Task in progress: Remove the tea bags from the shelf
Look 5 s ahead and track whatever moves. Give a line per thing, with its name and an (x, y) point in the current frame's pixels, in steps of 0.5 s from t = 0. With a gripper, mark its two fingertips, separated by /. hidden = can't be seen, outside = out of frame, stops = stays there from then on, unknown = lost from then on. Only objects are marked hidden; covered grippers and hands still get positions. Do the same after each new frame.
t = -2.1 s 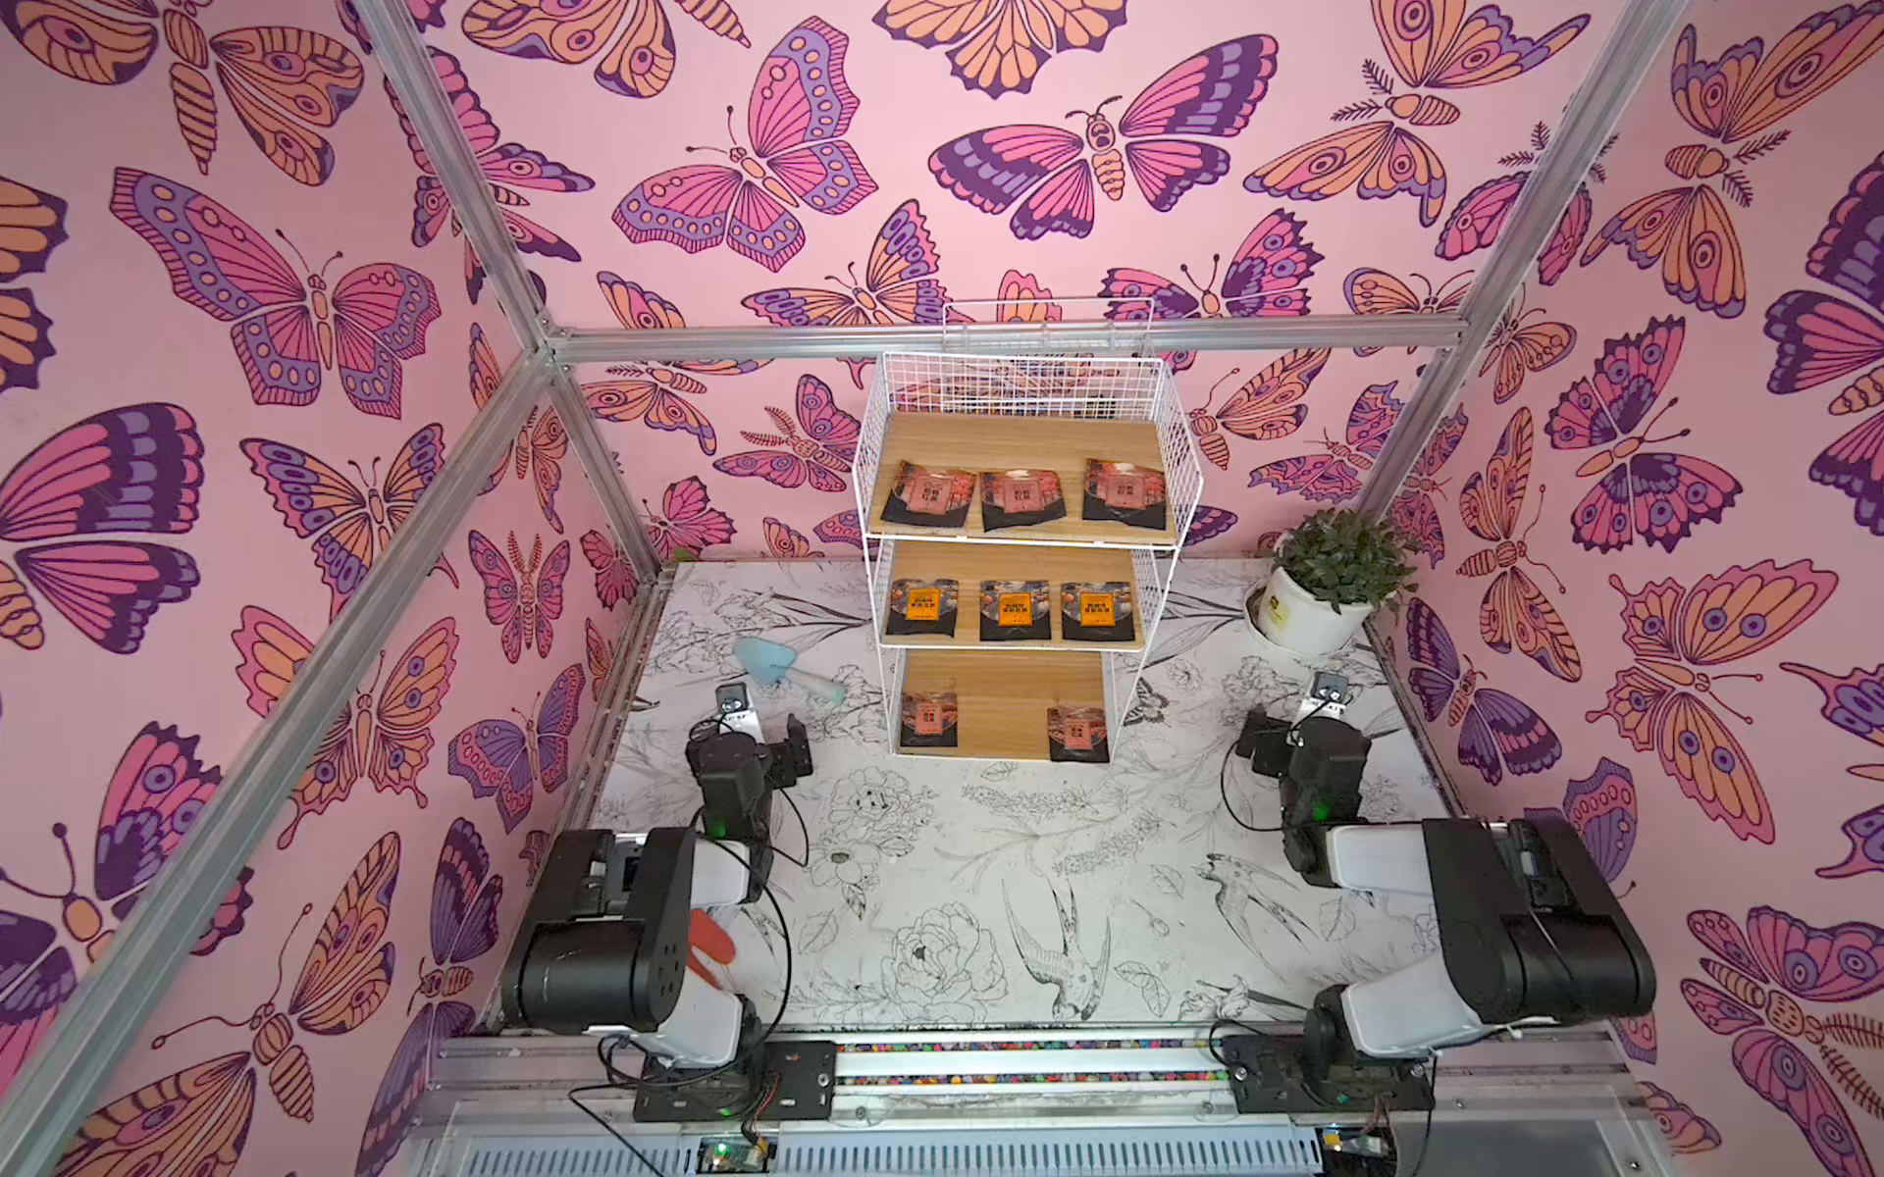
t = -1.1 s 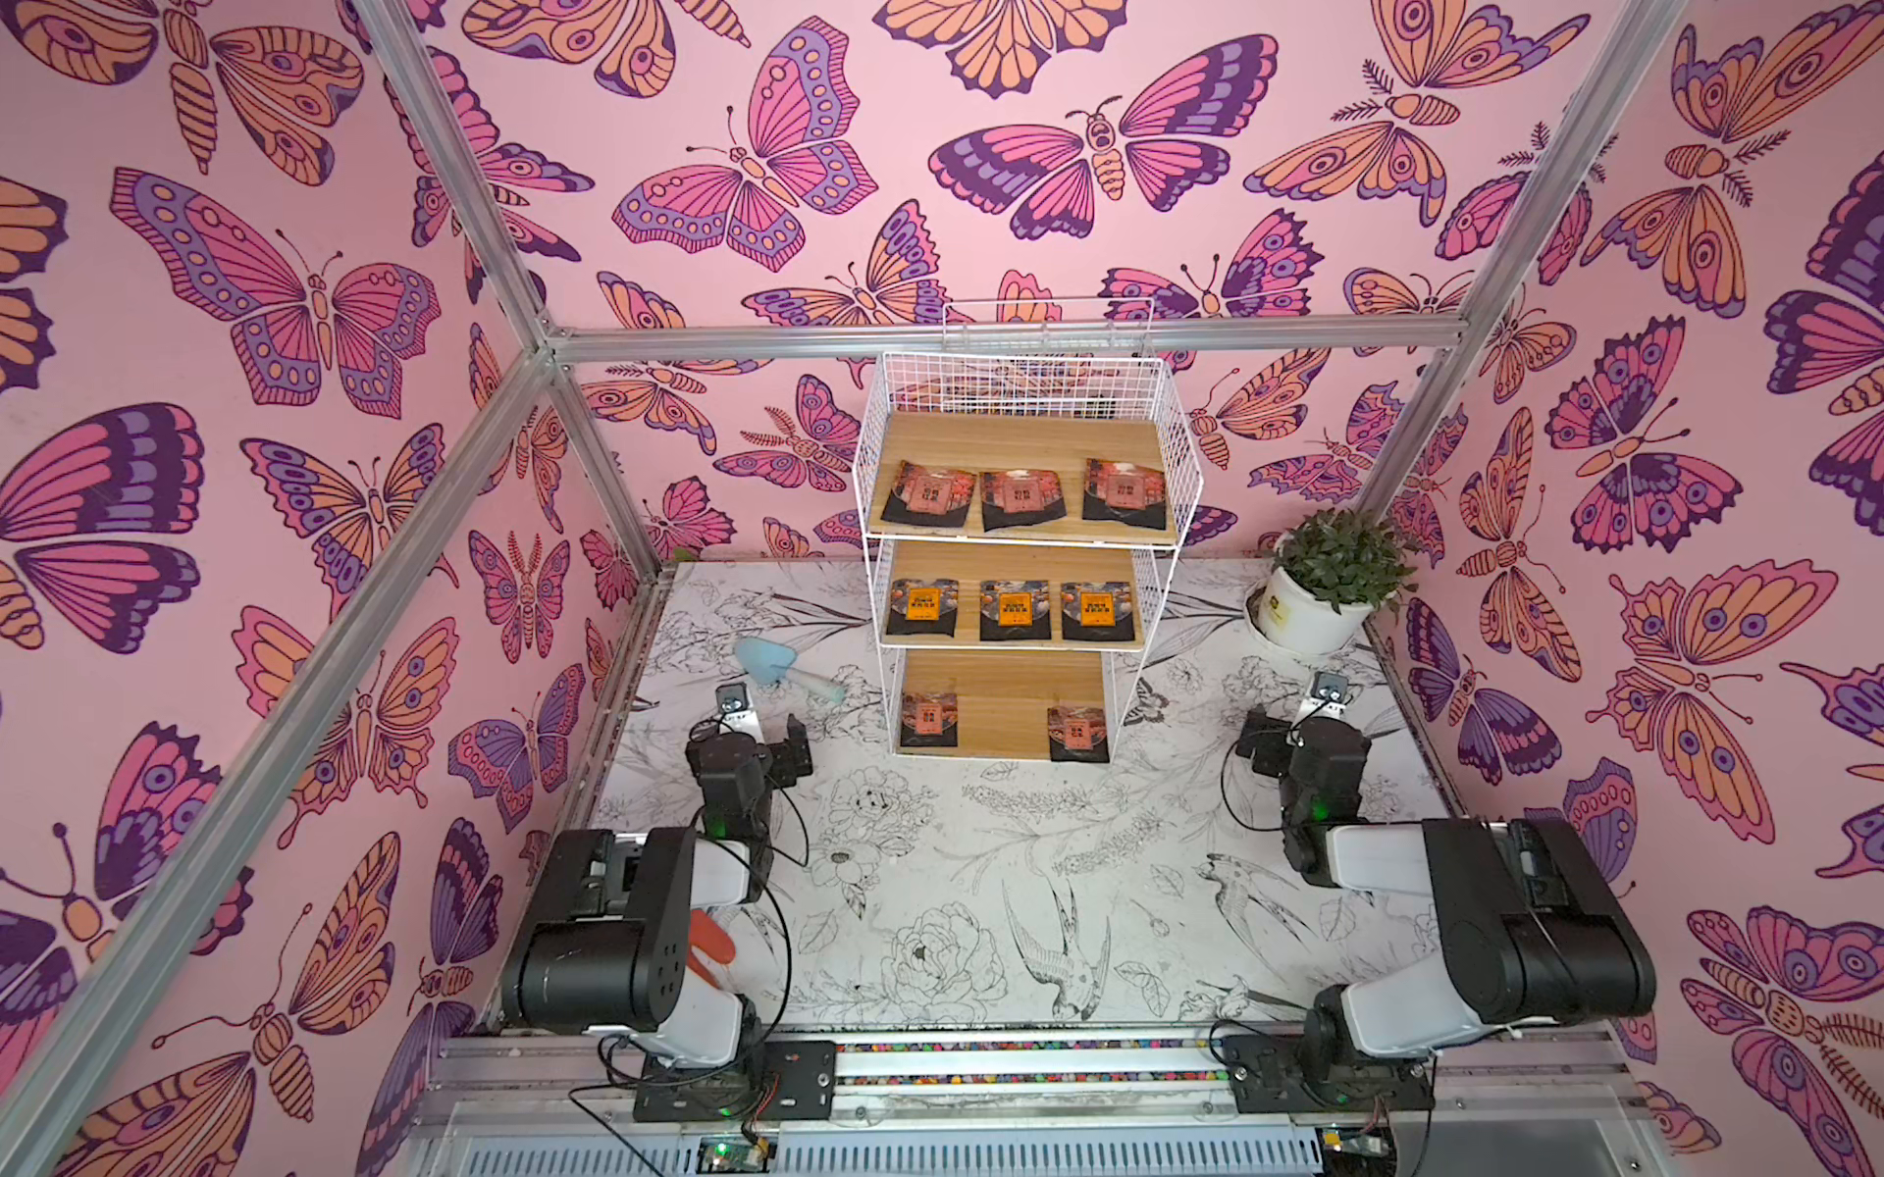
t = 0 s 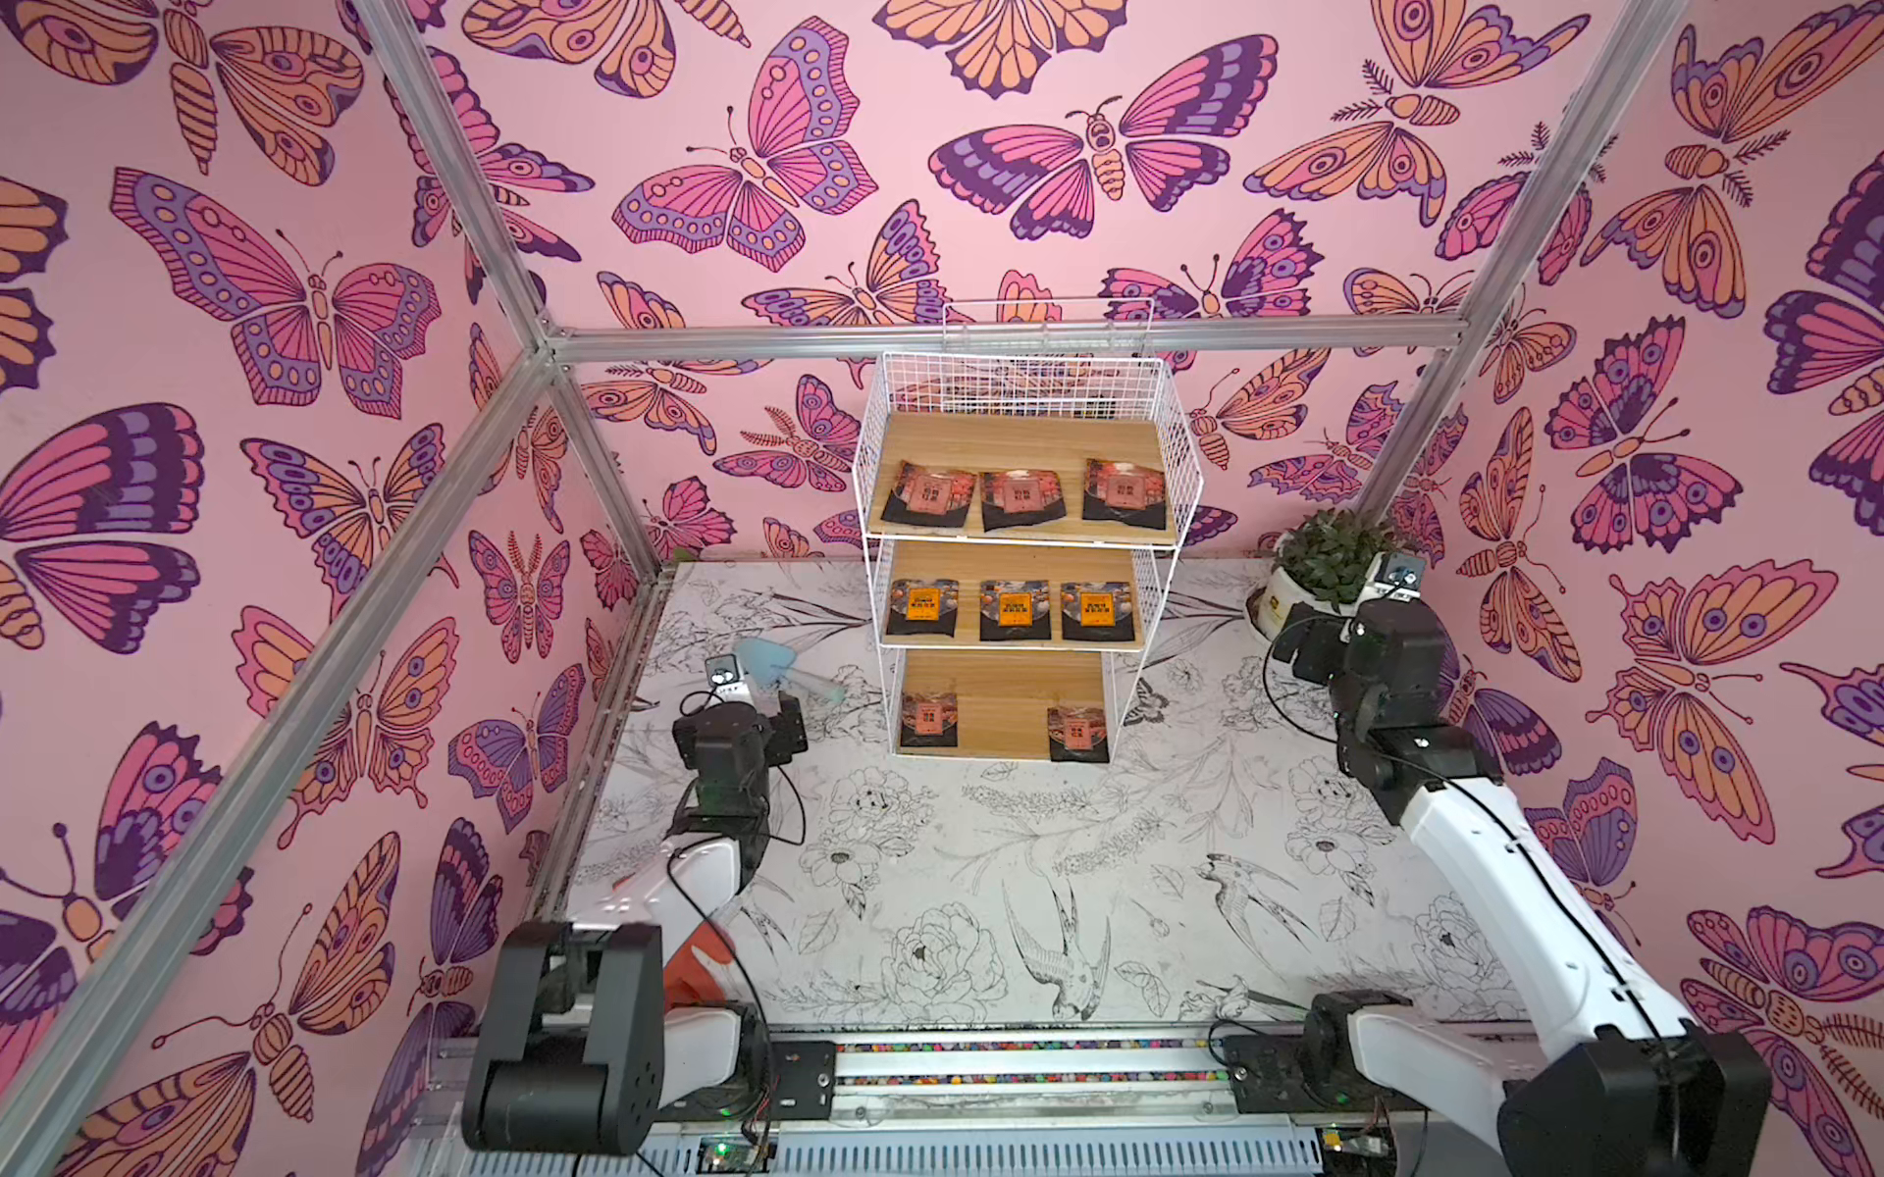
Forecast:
robot's left gripper: (707, 708)/(782, 694) (694, 608)/(788, 590) (712, 589)/(814, 575) (847, 520)/(946, 523) (945, 494)/(1036, 506) (977, 486)/(1054, 494) (994, 485)/(1078, 496) (995, 487)/(1085, 503) (994, 490)/(1081, 505) (996, 493)/(1072, 507) (999, 495)/(1060, 504)
robot's right gripper: (1300, 609)/(1389, 631) (1271, 656)/(1355, 675) (1254, 665)/(1335, 683) (1291, 618)/(1380, 640) (1275, 650)/(1361, 670) stops

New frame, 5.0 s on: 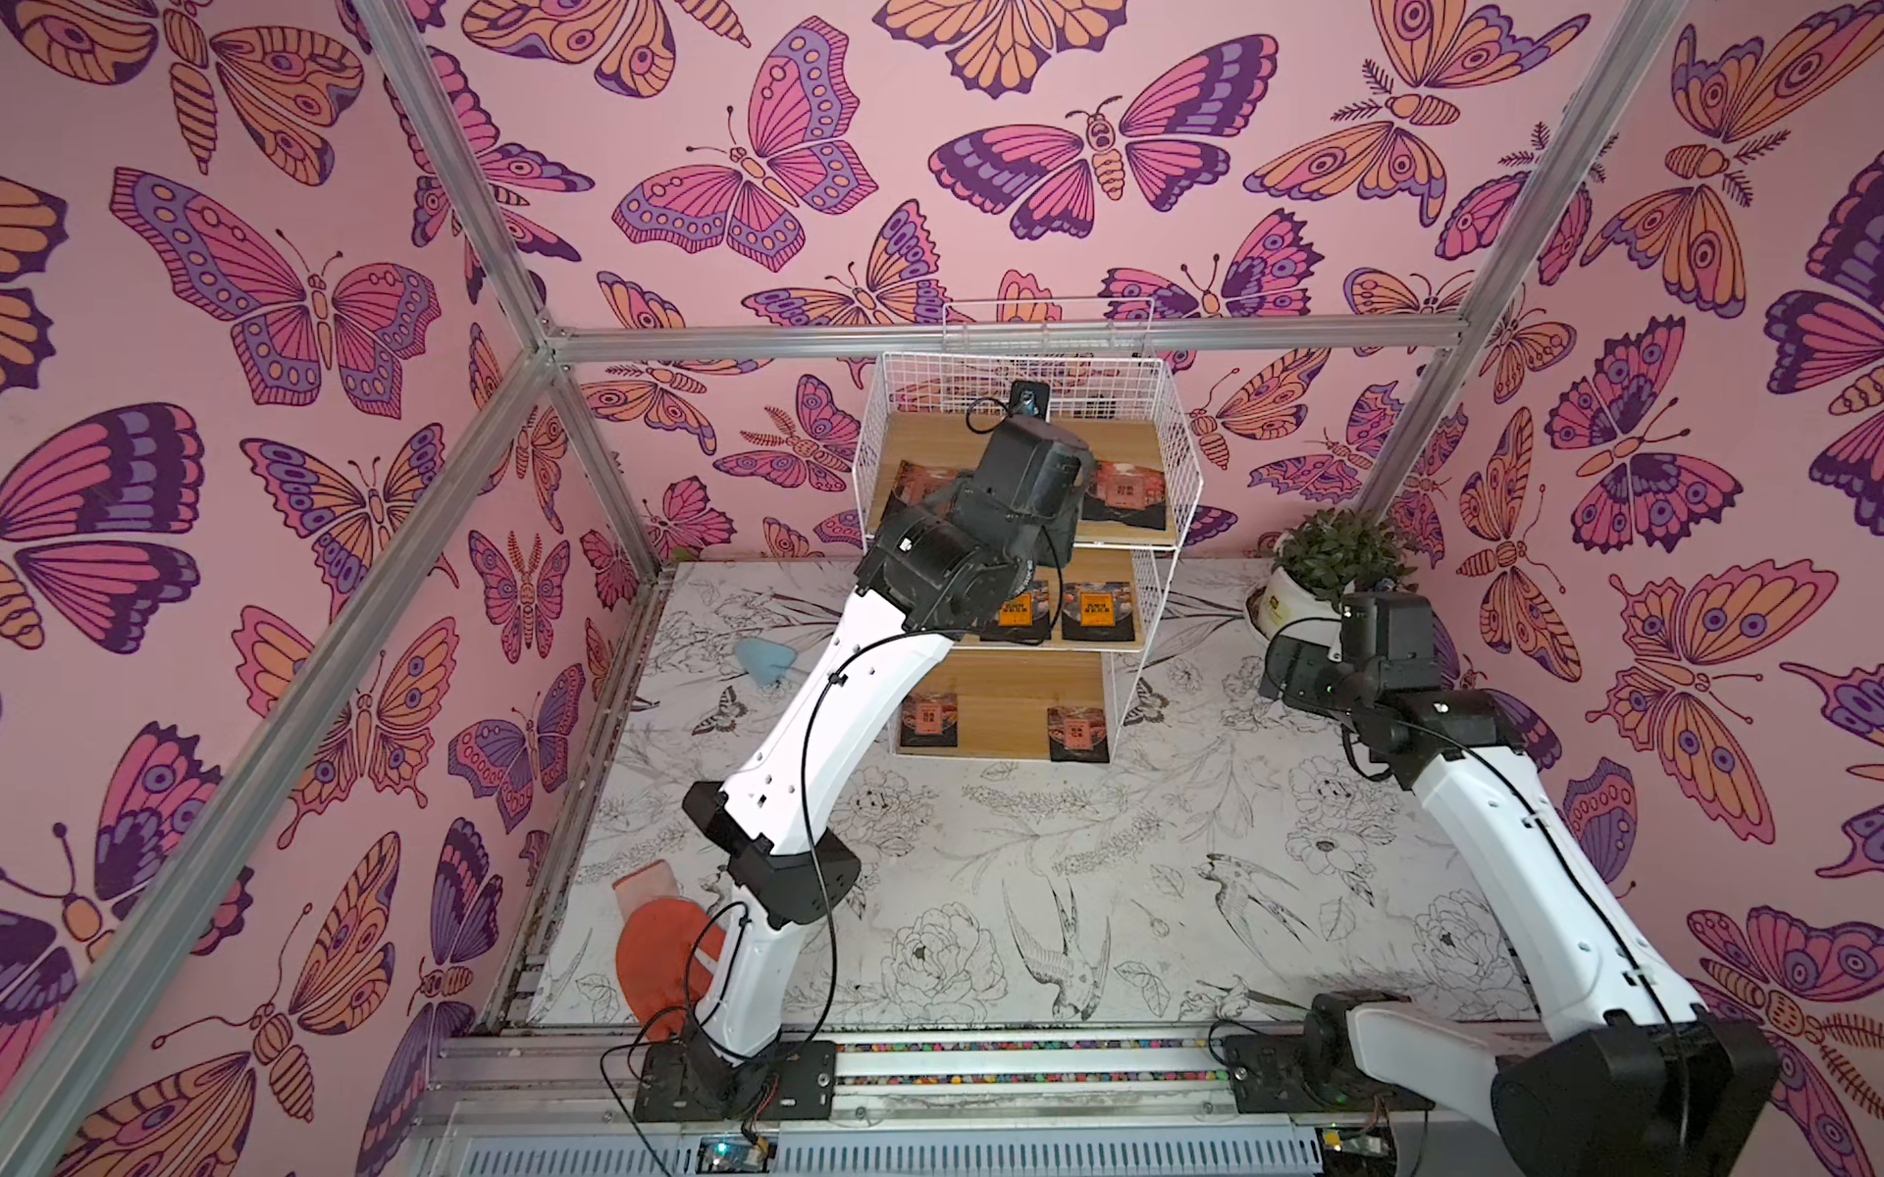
red and black tea bag: hidden hidden hidden hidden (960, 533) hidden (777, 806) stops
robot's left gripper: (999, 495)/(1060, 504) (1007, 493)/(1041, 498) (1047, 498)/(1050, 498) (1067, 493)/(1069, 493) (968, 576)/(970, 577) (769, 774)/(771, 774) (786, 801)/(788, 800) (765, 799)/(813, 783) (759, 767)/(814, 747) stops
robot's right gripper: (1272, 660)/(1356, 681) (1273, 661)/(1358, 681) (1273, 661)/(1358, 681) (1273, 660)/(1358, 681) (1271, 659)/(1356, 680) (1263, 651)/(1346, 671) (1260, 641)/(1342, 660) (1271, 626)/(1356, 645) (1278, 573)/(1380, 582) (1173, 540)/(1287, 518) (1006, 519)/(1106, 482)

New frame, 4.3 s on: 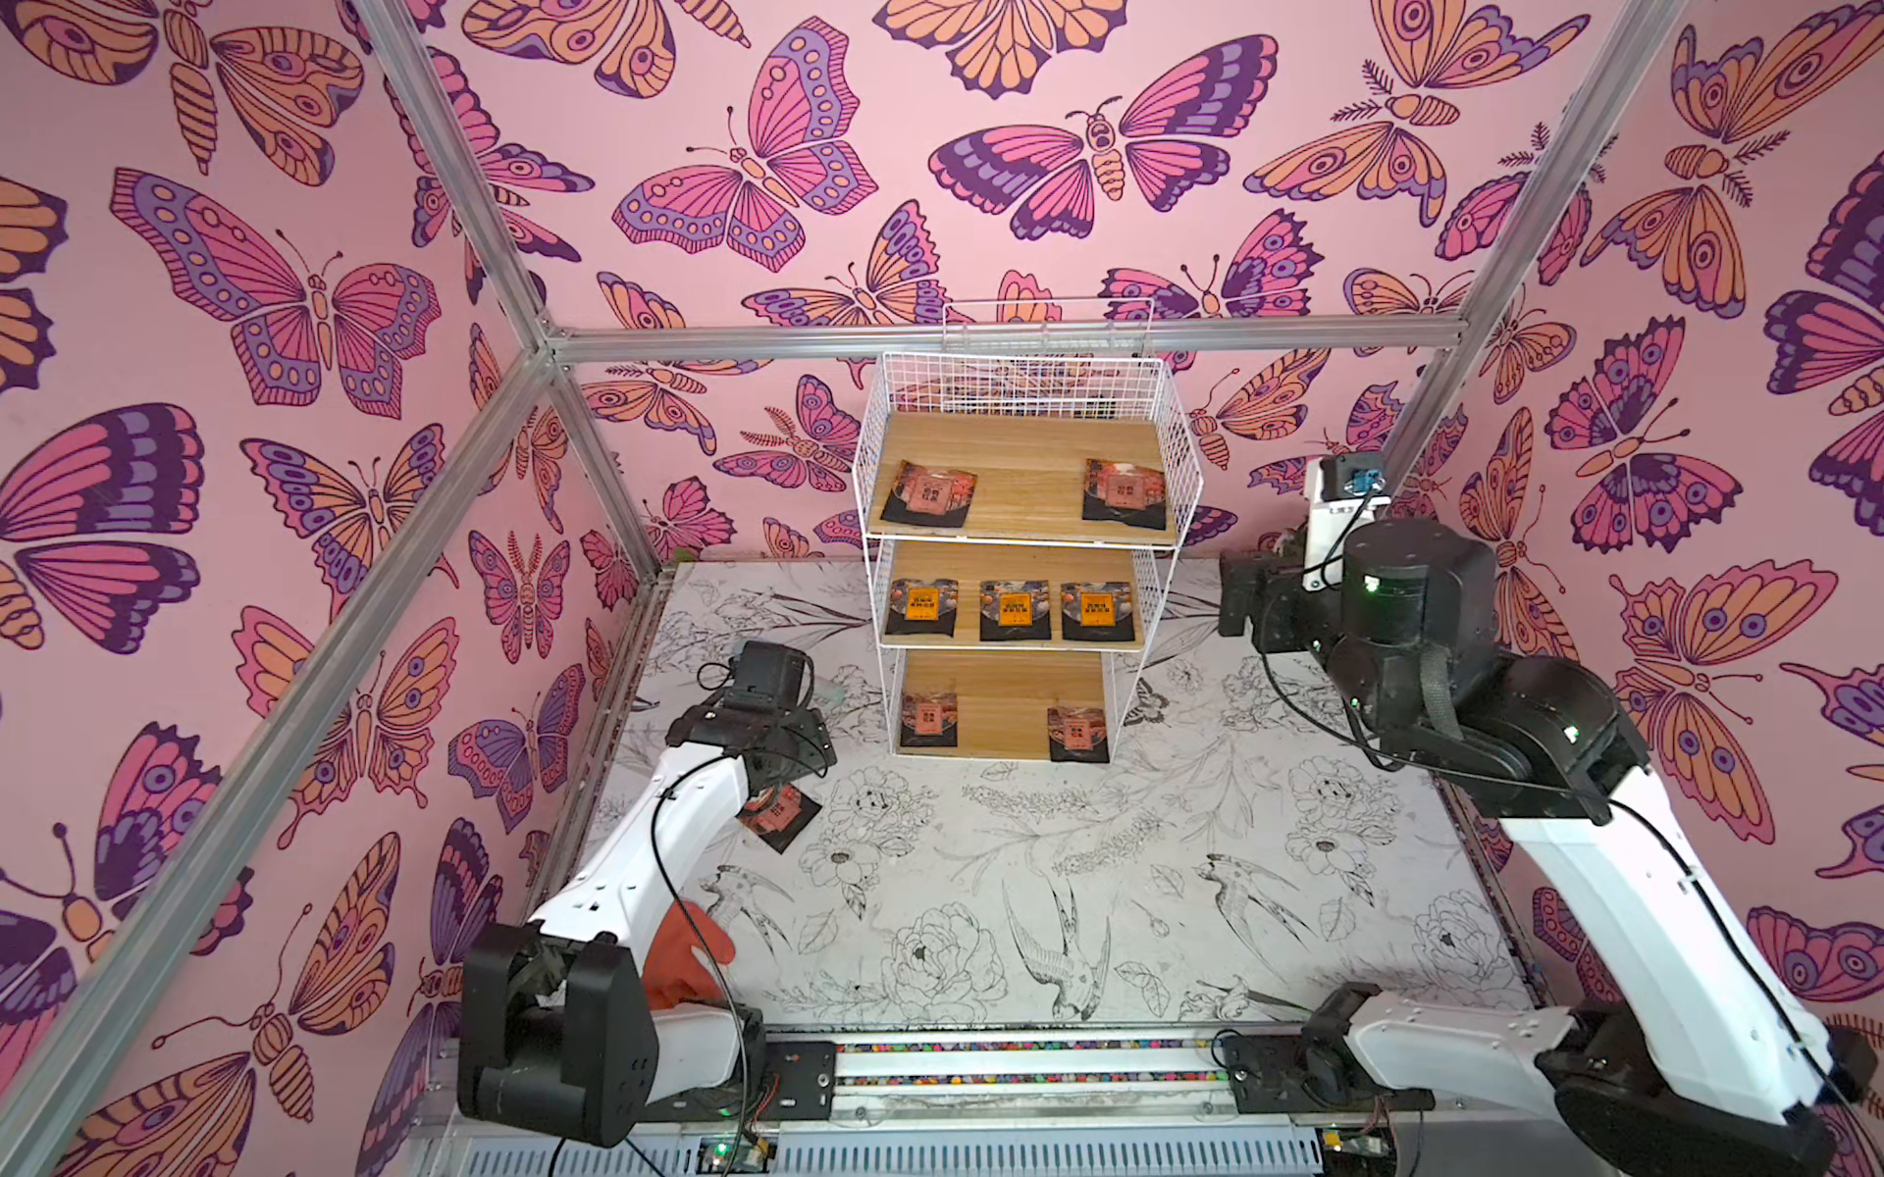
robot's right gripper: (1220, 556)/(1331, 546) (1083, 519)/(1193, 487) (933, 524)/(1026, 484) (947, 490)/(1033, 467) (916, 505)/(996, 479) (901, 504)/(978, 476) (891, 511)/(968, 475) (892, 511)/(966, 474) (901, 508)/(956, 480) (913, 504)/(940, 490) (917, 504)/(919, 502)

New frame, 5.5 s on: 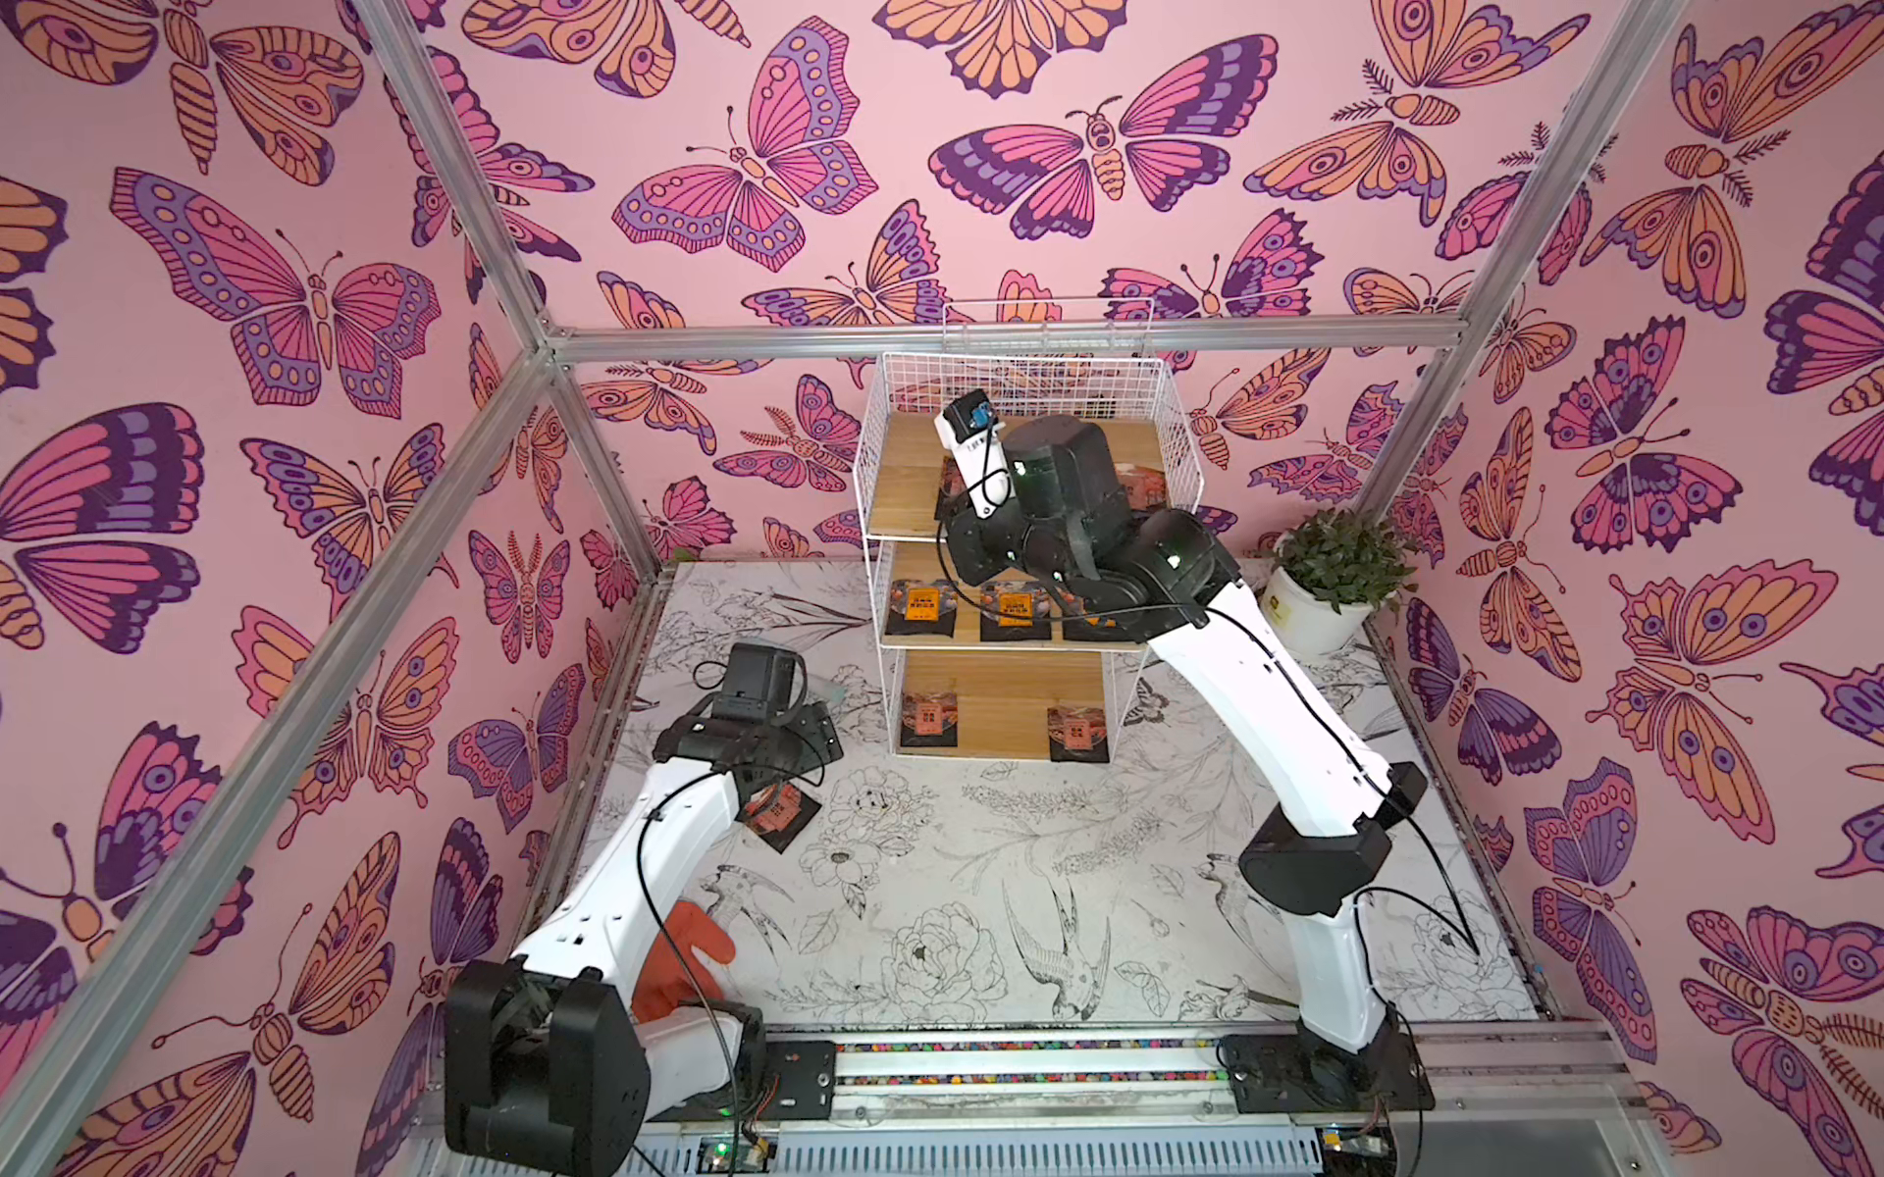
robot's right gripper: (945, 509)/(947, 507) (951, 512)/(959, 507) (945, 513)/(971, 498) (931, 511)/(1006, 472) (958, 469)/(1046, 448) (945, 485)/(1030, 466) (945, 494)/(1030, 478) (937, 501)/(1021, 482) (925, 515)/(1010, 488) (932, 518)/(1011, 493) (944, 515)/(995, 498)

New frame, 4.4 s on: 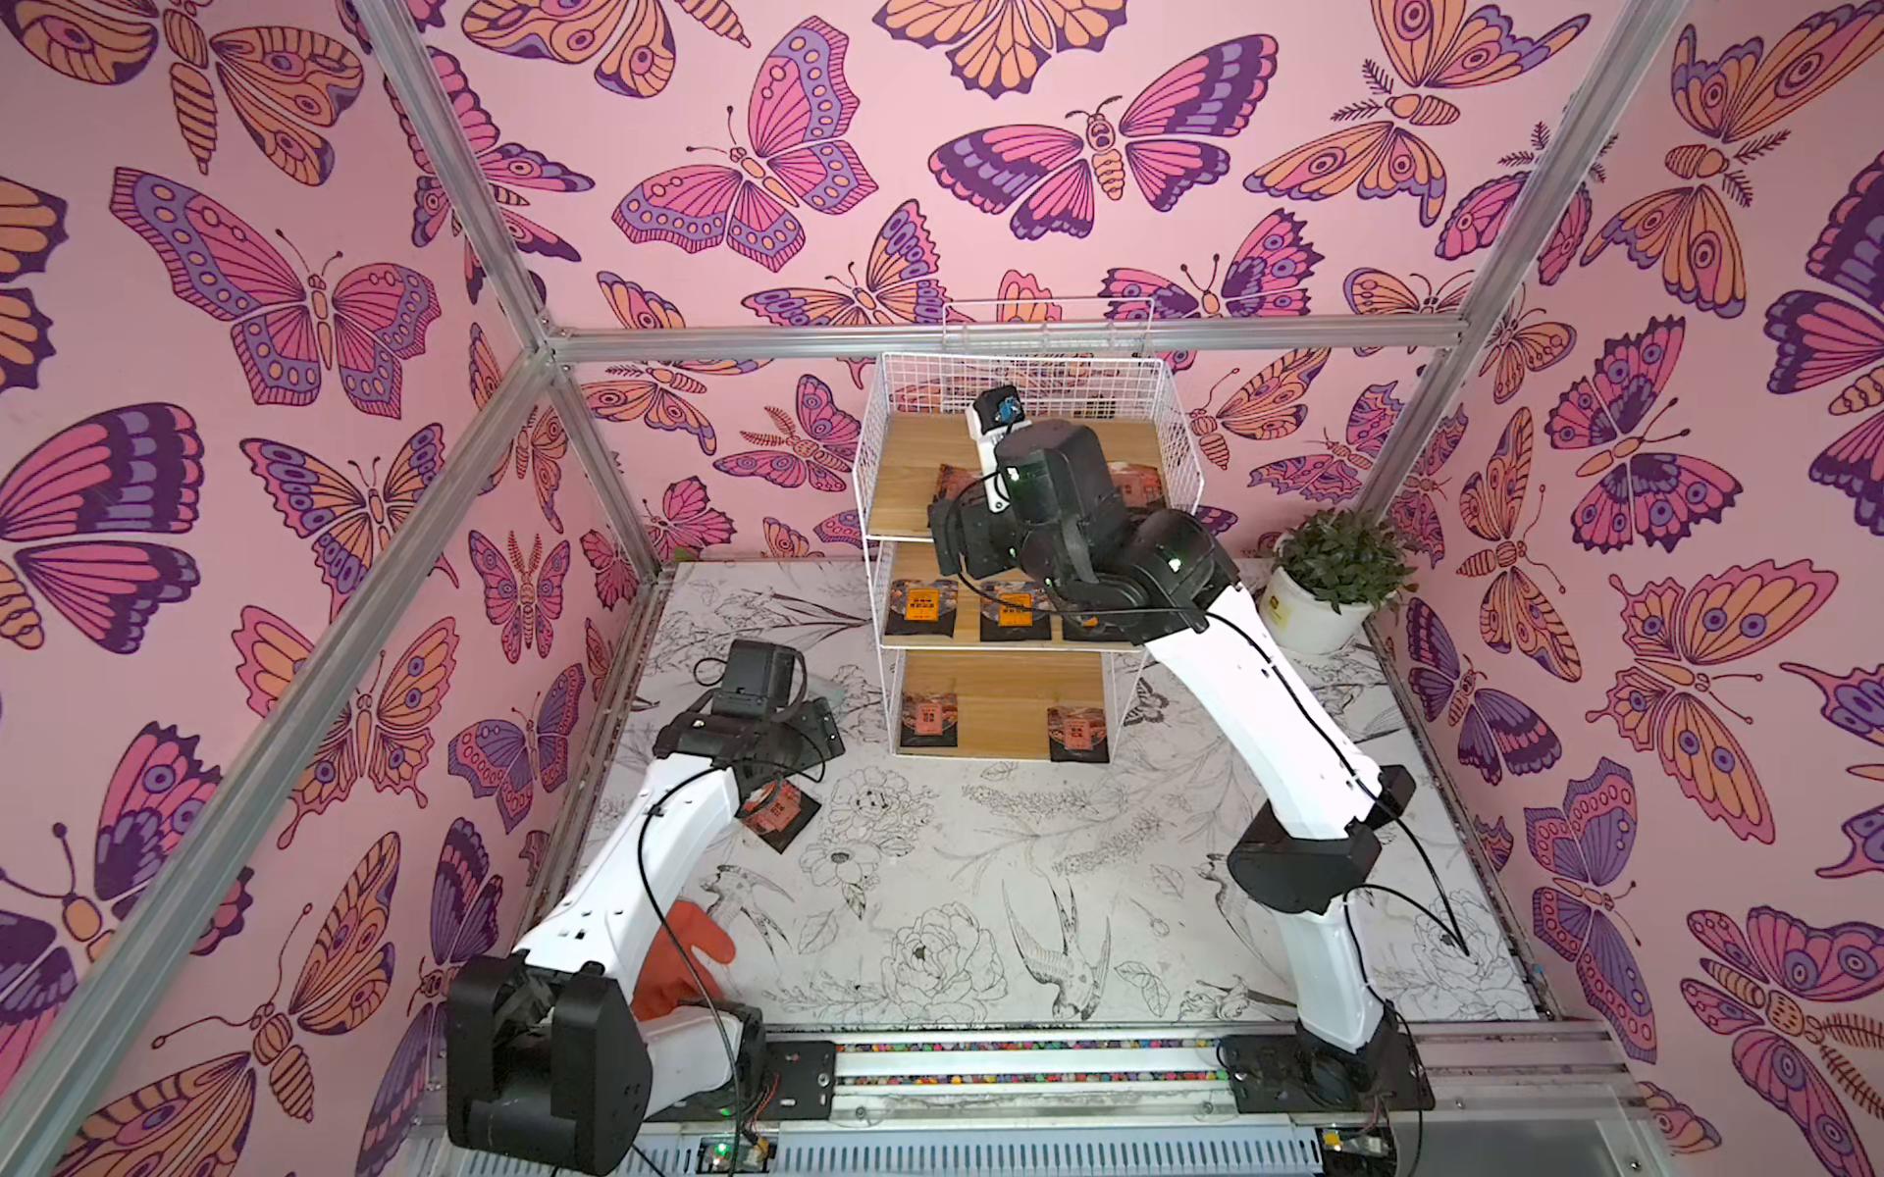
red and black tea bag: (977, 494) (979, 493) (981, 492) (983, 491) (1155, 478) (1351, 488) hidden (1207, 771) stops
robot's left gripper: (774, 755)/(830, 732) (774, 752)/(831, 729) (774, 752)/(831, 729) (774, 751)/(830, 729) (771, 742)/(828, 719) (774, 741)/(831, 719) (776, 738)/(834, 717) (777, 740)/(835, 718) (773, 728)/(834, 710) (827, 684)/(900, 685) (941, 543)/(1022, 556)
robot's right gripper: (929, 518)/(1013, 491) (939, 517)/(999, 497) (965, 508)/(973, 506) (969, 507)/(973, 505) (1137, 473)/(1142, 472) (1345, 597)/(1349, 597) (1263, 713)/(1266, 714) (1238, 763)/(1246, 766) (1230, 752)/(1273, 766) (1235, 721)/(1280, 736) (1231, 711)/(1276, 726)

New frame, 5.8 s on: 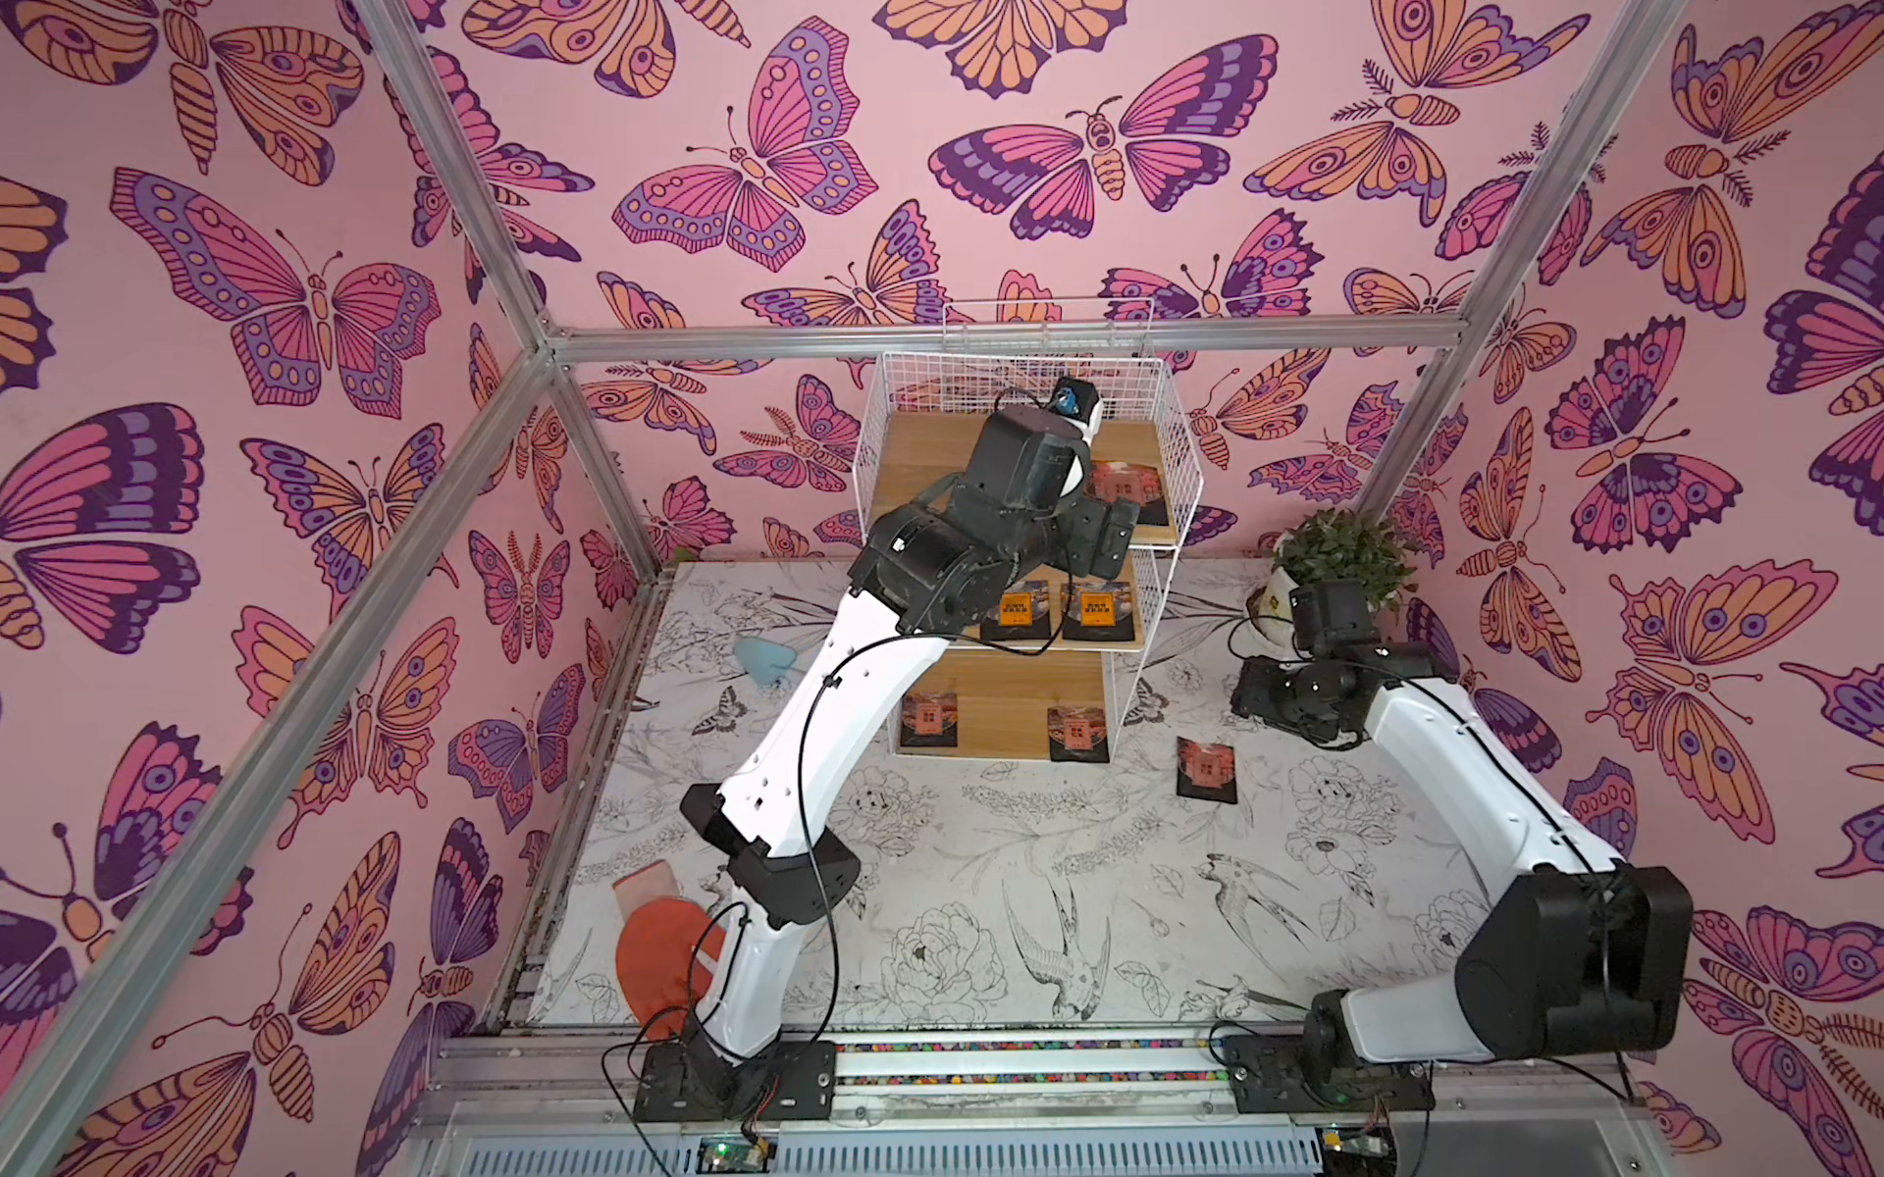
red and black tea bag: (1125, 491) (1125, 491) (1125, 491) (1125, 491) (1126, 488) (1127, 484) (1124, 482) (1103, 504) (986, 590) (803, 750) (792, 783)
robot's left gripper: (1043, 488)/(1132, 518) (1066, 480)/(1155, 507) (1076, 480)/(1164, 506) (1087, 481)/(1172, 511) (1100, 491)/(1168, 519) (1103, 494)/(1141, 509) (1116, 499)/(1118, 500) (1109, 517)/(1110, 518) (968, 622)/(970, 623) (784, 779)/(785, 778) (783, 787)/(784, 786)

